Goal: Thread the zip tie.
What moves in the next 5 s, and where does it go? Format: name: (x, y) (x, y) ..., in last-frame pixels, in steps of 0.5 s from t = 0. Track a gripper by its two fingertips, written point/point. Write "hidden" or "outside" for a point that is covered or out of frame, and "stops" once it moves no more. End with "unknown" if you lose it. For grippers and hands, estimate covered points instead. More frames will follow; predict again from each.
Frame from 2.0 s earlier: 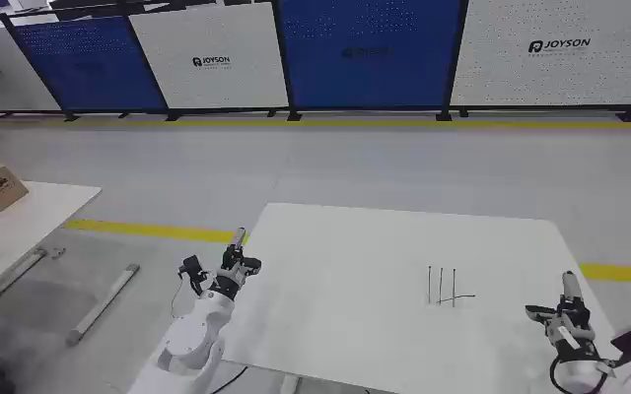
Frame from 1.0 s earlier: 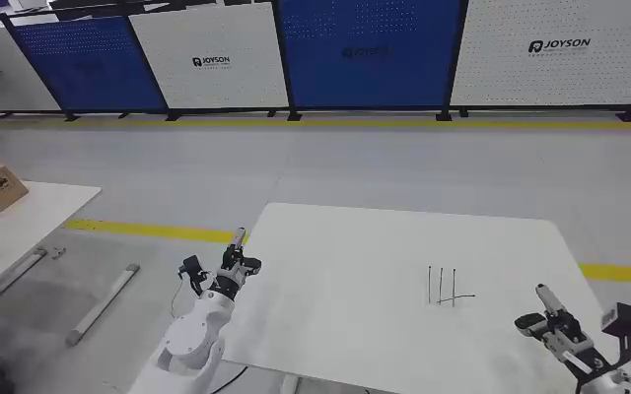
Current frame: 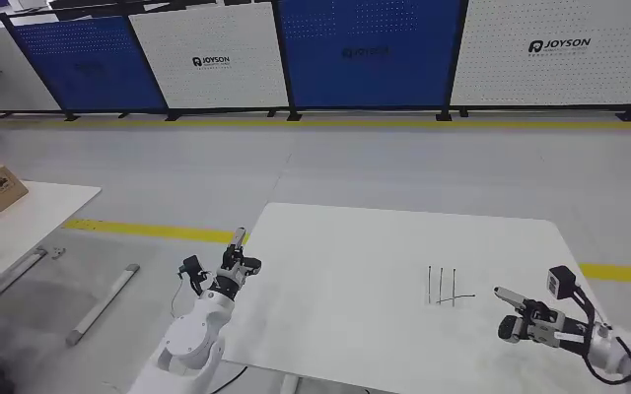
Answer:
robot's right gripper: (496, 289)/(498, 327) (491, 286)/(501, 320) (464, 265)/(490, 300) (460, 268)/(487, 302) (460, 281)/(484, 304) (459, 283)/(482, 308) (462, 284)/(474, 299) (462, 286)/(473, 298) (462, 285)/(471, 297) (467, 284)/(467, 284) (470, 280)/(470, 280)

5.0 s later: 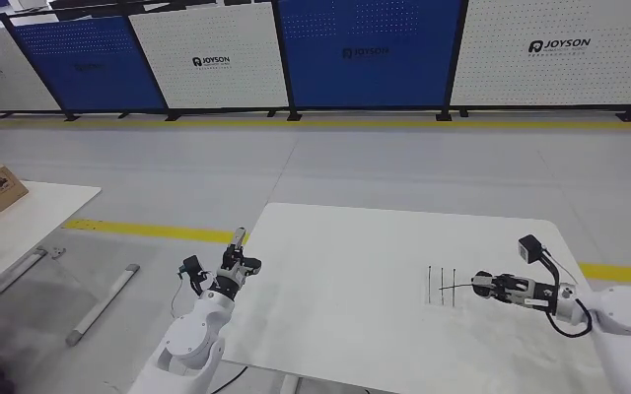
black zip tie: (458, 286) (431, 278) (424, 287) (424, 287) (419, 287) (415, 288) (401, 281) (385, 280) (382, 276) (372, 275) (365, 279)
robot's left gripper: (253, 259)/(241, 226) (253, 260)/(241, 226) (253, 259)/(241, 226) (279, 265)/(272, 233) (294, 277)/(301, 248) (319, 301)/(335, 280) (324, 298)/(336, 275) (342, 305)/(348, 278) (342, 305)/(348, 278) (359, 299)/(361, 267) (360, 296)/(360, 263)
robot's right gripper: (470, 280)/(470, 280) (444, 273)/(444, 274) (436, 282)/(436, 282) (436, 282)/(436, 282) (436, 282)/(436, 282) (426, 283)/(426, 283) (422, 279)/(422, 279) (398, 276)/(398, 276) (397, 276)/(397, 276) (377, 274)/(377, 274) (376, 275)/(376, 275)

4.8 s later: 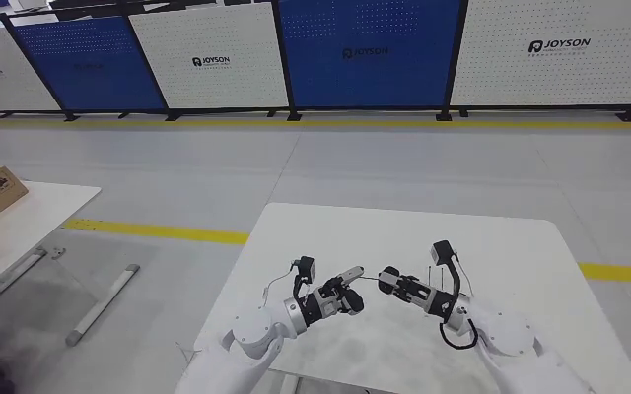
robot's left gripper: (360, 298)/(361, 266) (364, 289)/(361, 256) (362, 288)/(362, 256) (360, 285)/(361, 255) (362, 284)/(364, 263) (368, 277)/(368, 276) (368, 276)/(368, 276) (367, 277)/(367, 277) (367, 279)/(367, 278) stops
robot's right gripper: (377, 274)/(377, 274) (374, 277)/(374, 277) (377, 275)/(377, 275) (378, 276)/(378, 277) (378, 276)/(378, 277) (378, 276)/(378, 277) (378, 276)/(378, 277) (389, 268)/(389, 279) (404, 268)/(400, 285) (391, 273)/(389, 289) (379, 280)/(379, 280)

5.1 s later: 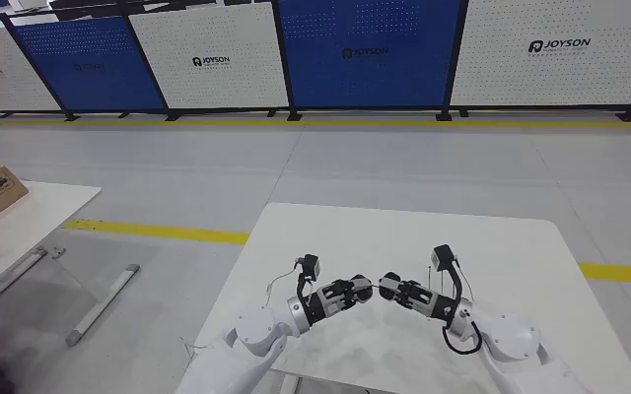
black zip tie: (365, 286) (365, 283) (366, 280) (366, 281) (366, 282) (365, 282) (365, 281) (357, 284) (351, 286) (331, 262) (318, 249)
robot's left gripper: (371, 280)/(371, 280) (370, 279)/(370, 279) (368, 275)/(369, 275) (368, 276)/(368, 272) (362, 289)/(361, 260) (365, 284)/(365, 264) (367, 275)/(367, 275) (363, 272)/(363, 272) (357, 282)/(357, 282) (336, 248)/(335, 248) (313, 236)/(313, 235)
robot's right gripper: (378, 280)/(378, 280) (380, 274)/(380, 285) (378, 277)/(379, 285) (378, 280)/(378, 280) (378, 280)/(378, 280) (377, 281)/(377, 281) (377, 281)/(377, 281) (392, 273)/(391, 283) (419, 276)/(410, 292) stops

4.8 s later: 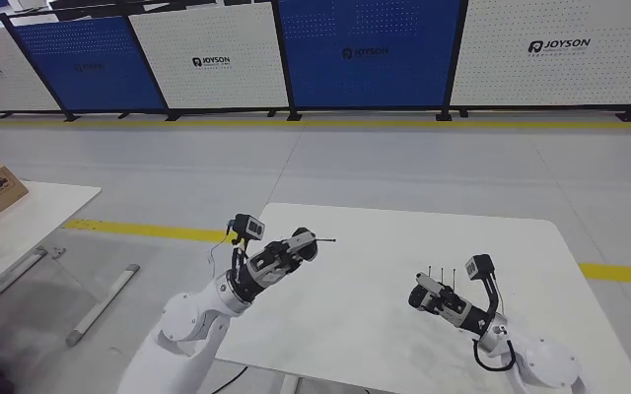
black zip tie: (314, 240) (324, 262) (333, 284) (340, 271) (338, 255) (334, 262) (340, 283) (344, 276) (335, 256) (344, 281) (349, 288)
robot's left gripper: (315, 233)/(315, 233) (318, 239)/(318, 239) (338, 278)/(338, 278) (344, 276)/(344, 276) (335, 234)/(335, 234) (339, 253)/(339, 253) (345, 277)/(345, 277) (348, 271)/(348, 270) (333, 247)/(332, 247) (349, 275)/(349, 275) (350, 281)/(350, 281)

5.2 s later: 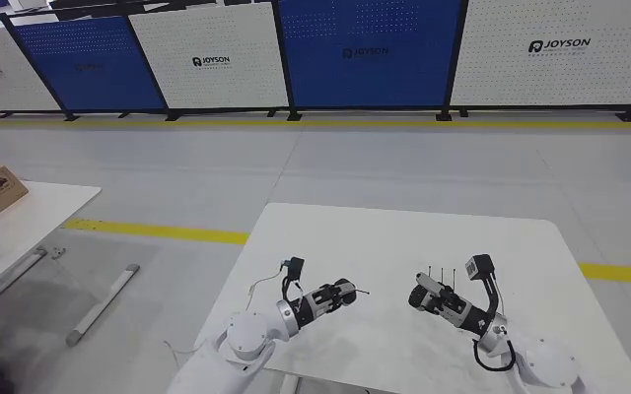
robot's right gripper: (419, 276)/(410, 292) (413, 275)/(413, 289) (415, 282)/(439, 289) (415, 282)/(439, 289) (415, 288)/(448, 290) (414, 290)/(448, 291) (406, 289)/(445, 290) (408, 290)/(447, 290) (412, 294)/(459, 291) (415, 271)/(461, 278) (410, 275)/(457, 283)

